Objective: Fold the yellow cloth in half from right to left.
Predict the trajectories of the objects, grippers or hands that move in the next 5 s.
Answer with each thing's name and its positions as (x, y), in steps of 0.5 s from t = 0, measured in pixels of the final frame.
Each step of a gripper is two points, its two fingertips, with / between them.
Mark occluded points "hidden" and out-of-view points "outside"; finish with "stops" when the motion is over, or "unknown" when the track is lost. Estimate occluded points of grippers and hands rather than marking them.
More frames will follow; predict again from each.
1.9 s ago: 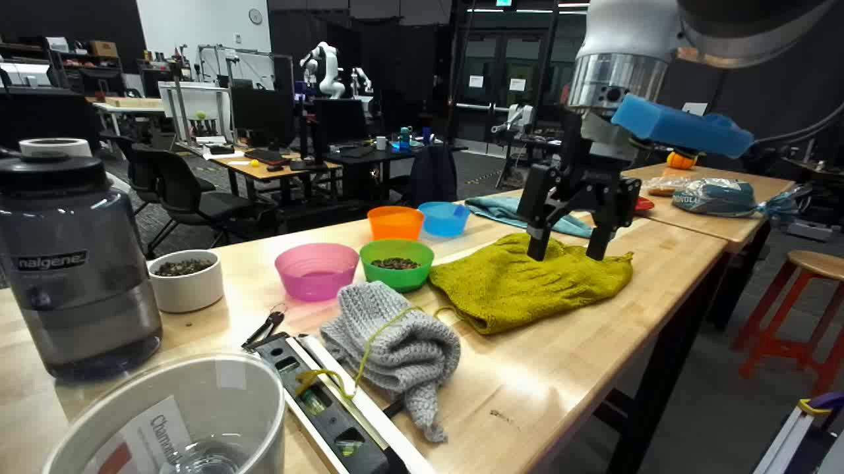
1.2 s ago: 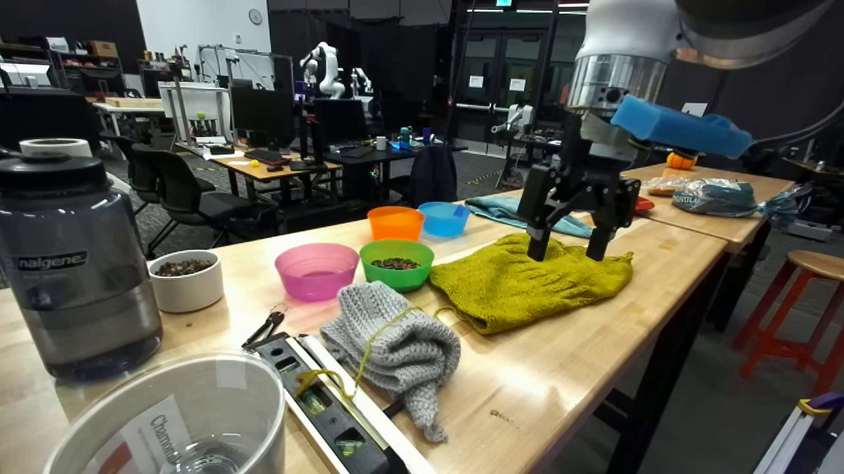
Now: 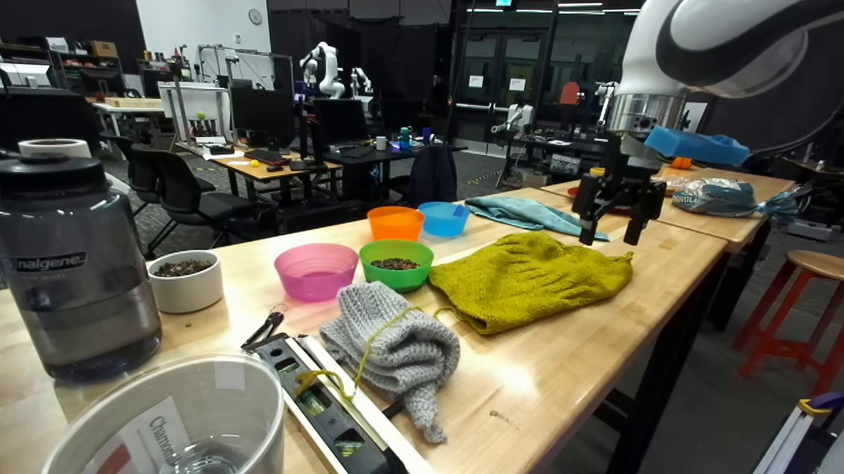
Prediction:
yellow knitted cloth: (527, 282) (527, 282) (527, 282) (527, 282) (527, 281) (529, 275) (524, 273) (510, 277) (499, 283) (491, 292) (489, 296)
gripper: (627, 246)/(586, 246) (652, 255)/(611, 252) (652, 267)/(610, 262) (630, 271)/(610, 267) (615, 267)/(613, 266) (594, 219)/(593, 218) (549, 198)/(546, 197) (490, 221)/(488, 221) (445, 250)/(443, 250) (423, 285)/(421, 285) (428, 300)/(420, 300)

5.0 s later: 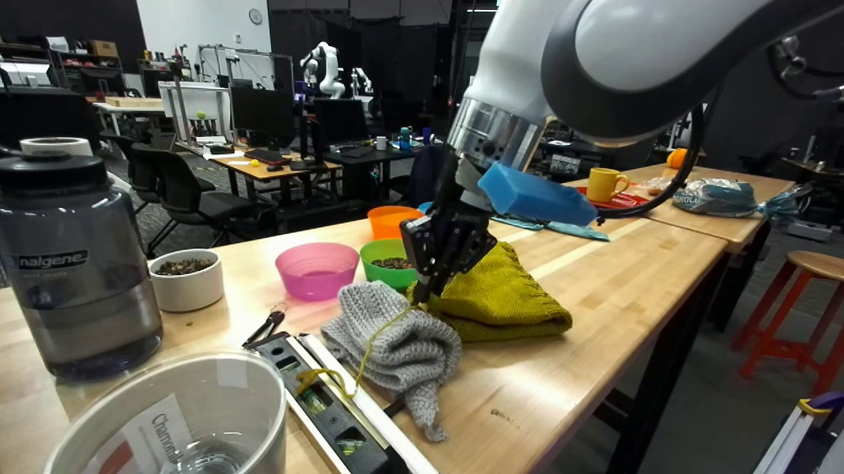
yellow knitted cloth: (489, 296) (488, 296) (488, 296) (488, 296) (488, 296) (488, 296) (488, 296) (488, 295) (488, 293) (498, 290) (511, 288)
gripper: (428, 300)/(420, 300) (452, 271)/(417, 270) (506, 258)/(458, 254) (543, 265)/(498, 261) (562, 282)/(520, 275) (557, 280)/(519, 266) (554, 292)/(515, 279) (544, 300)/(505, 287) (525, 307)/(508, 302) (530, 283)/(526, 282) (560, 262)/(556, 261)

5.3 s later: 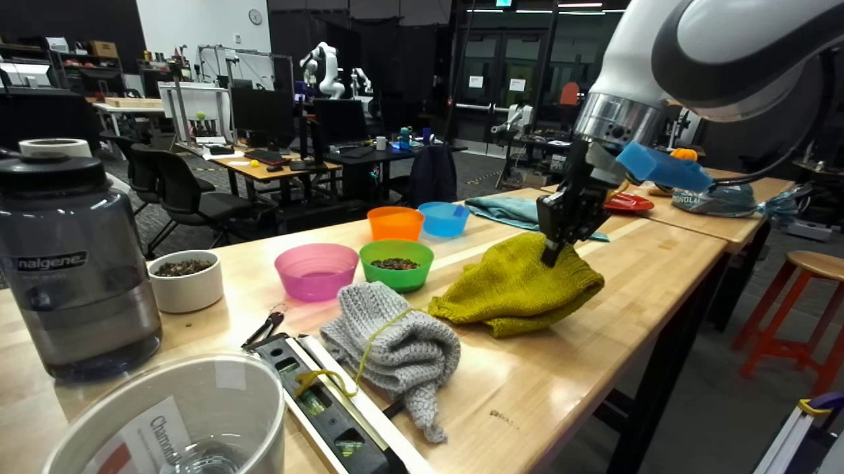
yellow knitted cloth: (518, 287) (488, 292) (495, 281) (519, 278) (525, 278) (521, 277) (509, 276) (493, 277) (480, 277) stops
gripper: (551, 266)/(547, 266) (517, 273)/(512, 274) (521, 243)/(516, 244) (548, 233)/(544, 234) (541, 227)/(537, 227) (537, 217)/(533, 218) (521, 221)/(517, 221) (496, 237)/(492, 237) (496, 244)/(485, 243) (505, 230)/(473, 226) (508, 220)/(466, 213)

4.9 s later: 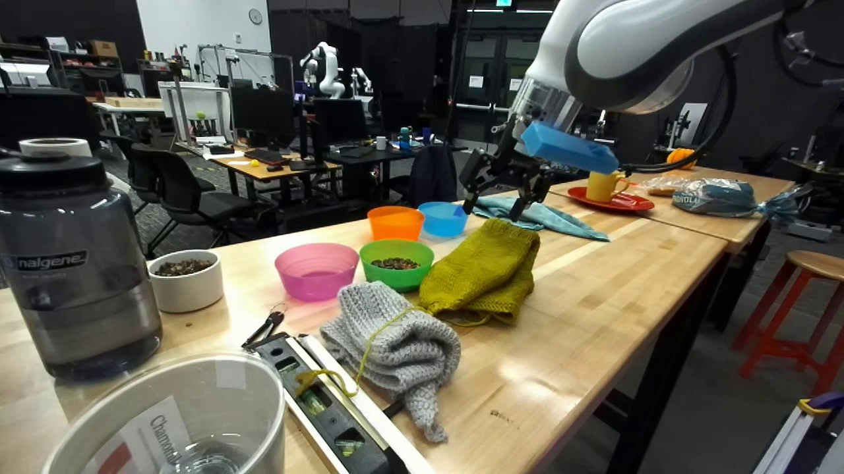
yellow knitted cloth: (481, 274) (481, 274) (481, 276) (480, 286) (479, 299) (475, 328) (476, 342) (477, 336) stops
gripper: (509, 221)/(467, 214) (506, 218)/(461, 216) (508, 242)/(471, 253) (504, 263)/(472, 280) (503, 279)/(471, 297) (494, 314)/(458, 336) (497, 323)/(461, 349) (520, 290)/(486, 317) (549, 245)/(519, 262) (579, 218)/(547, 227) (603, 206)/(570, 211)

